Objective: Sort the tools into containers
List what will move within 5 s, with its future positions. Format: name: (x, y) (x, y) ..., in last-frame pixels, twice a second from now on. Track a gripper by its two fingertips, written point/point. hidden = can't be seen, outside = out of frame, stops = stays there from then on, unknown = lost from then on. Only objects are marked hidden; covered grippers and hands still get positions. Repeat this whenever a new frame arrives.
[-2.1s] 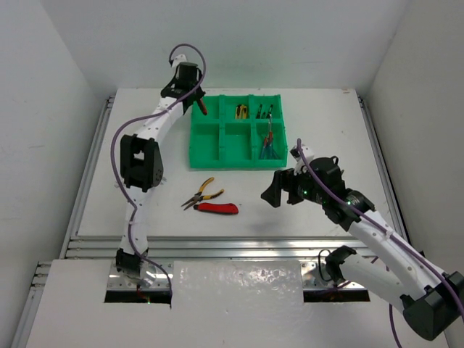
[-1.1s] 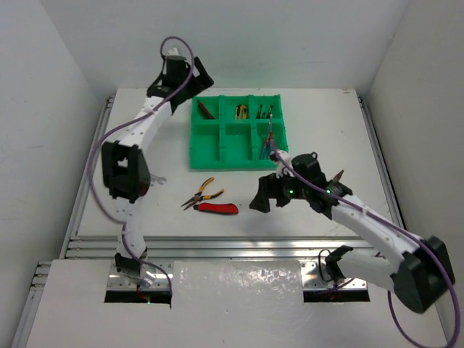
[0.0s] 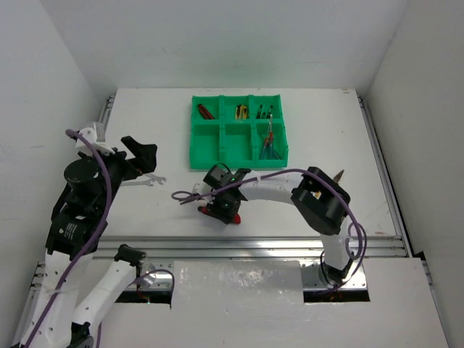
red and black utility knife: (219, 215) (212, 187) (213, 167) (213, 142) (208, 93) (211, 99) (207, 107) stops
robot's left gripper: (130, 150)/(156, 144) (179, 172)/(194, 166) (218, 168)/(222, 167) (211, 131)/(213, 130) (208, 84)/(209, 83) (206, 89)/(208, 88) (196, 93)/(208, 82) (165, 82)/(184, 65) (124, 155)/(146, 138) (111, 176)/(136, 161) (120, 172)/(146, 160)
robot's right gripper: (226, 222)/(229, 214) (221, 205)/(225, 198) (216, 186)/(222, 180) (231, 185)/(253, 172) (253, 201)/(275, 188) (256, 203)/(278, 190) (254, 206)/(276, 192) (249, 207)/(270, 193) (222, 212)/(235, 193) (212, 204)/(216, 188) (209, 205)/(209, 185)

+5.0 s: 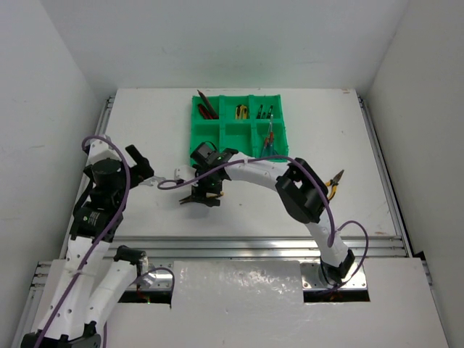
yellow needle-nose pliers: (202, 194) (202, 194) (202, 194) (206, 196) (216, 198) (227, 175) (238, 144) stops
robot's left gripper: (120, 172)/(146, 160) (121, 171)/(147, 159) (116, 171)/(142, 158) (109, 172)/(134, 158) (106, 174)/(132, 159) (107, 174)/(132, 159) (107, 173)/(132, 159) (109, 173)/(134, 159) (111, 173)/(136, 159) (120, 171)/(146, 160) (123, 170)/(149, 160)
robot's right gripper: (209, 205)/(209, 185) (199, 203)/(196, 184) (193, 202)/(192, 194) (195, 201)/(194, 199) (203, 200)/(204, 198) (216, 171)/(218, 169) (228, 125)/(230, 124) (226, 126)/(237, 122) (285, 122)/(309, 128) (330, 166)/(348, 178) (330, 177)/(339, 184)

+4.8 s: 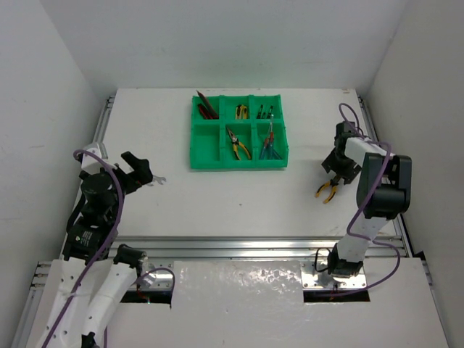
yellow combination pliers: (331, 186) (330, 186) (323, 182) (301, 171) (263, 147) (241, 139) (239, 142) stops
robot's left gripper: (121, 170)/(147, 160) (124, 170)/(150, 160) (125, 170)/(151, 160) (125, 170)/(151, 160) (125, 170)/(151, 160) (124, 170)/(150, 160) (127, 172)/(152, 160) (132, 184)/(145, 165) (132, 189)/(137, 177) (134, 183)/(134, 182) (134, 189)/(134, 188)
robot's right gripper: (330, 173)/(344, 183) (331, 179)/(337, 183) (324, 175)/(329, 178) (302, 158)/(308, 160) (256, 136)/(262, 136) (230, 122)/(236, 122) (232, 132)/(250, 128) (249, 181)/(267, 176) (249, 189)/(267, 185) stops

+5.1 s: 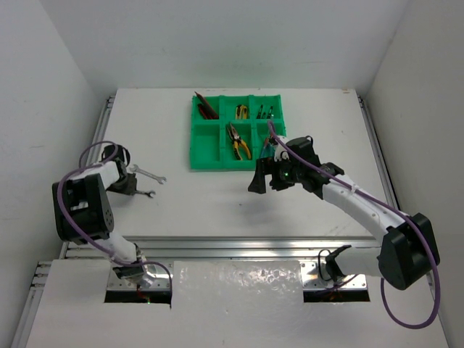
silver wrench: (136, 192) (148, 188) (181, 142) (198, 129) (206, 128) (209, 149) stops
silver wrench: (148, 174) (148, 174) (148, 174) (148, 174) (148, 174) (148, 174) (148, 174) (148, 174) (146, 176) (149, 181) (191, 135)
robot's left gripper: (134, 192)/(134, 192) (145, 188)/(145, 187) (177, 142)/(178, 141) (205, 125)/(205, 125) (205, 124)/(205, 124) (187, 132)/(205, 118) (138, 168)/(149, 149) (143, 179)/(150, 167) (144, 177)/(144, 176) (145, 180)/(145, 179) (186, 132)/(187, 131)
robot's right gripper: (249, 188)/(268, 184) (253, 185)/(273, 182) (258, 185)/(279, 182) (261, 183)/(283, 180) (261, 183)/(283, 180) (261, 183)/(283, 180) (259, 186)/(280, 182) (257, 188)/(278, 184) (256, 187)/(277, 184) (256, 186)/(276, 182) (258, 182)/(279, 178)

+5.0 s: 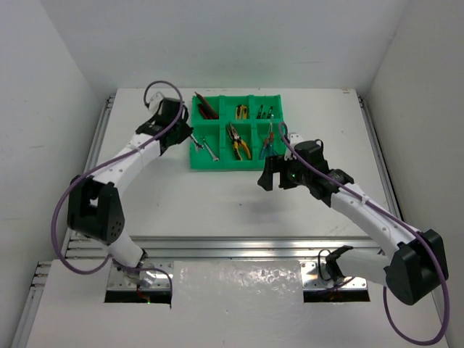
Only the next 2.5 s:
silver wrench: (191, 135) (199, 139) (207, 143) stops
robot's left gripper: (186, 132)/(187, 131) (196, 134)/(198, 132) (188, 134)/(206, 123) (139, 147)/(165, 134) (120, 176)/(147, 166) (120, 173)/(148, 163)
robot's right gripper: (258, 182)/(279, 178) (258, 182)/(279, 178) (258, 183)/(278, 179) (277, 174)/(302, 170) (306, 182)/(334, 179) (305, 187)/(333, 184)

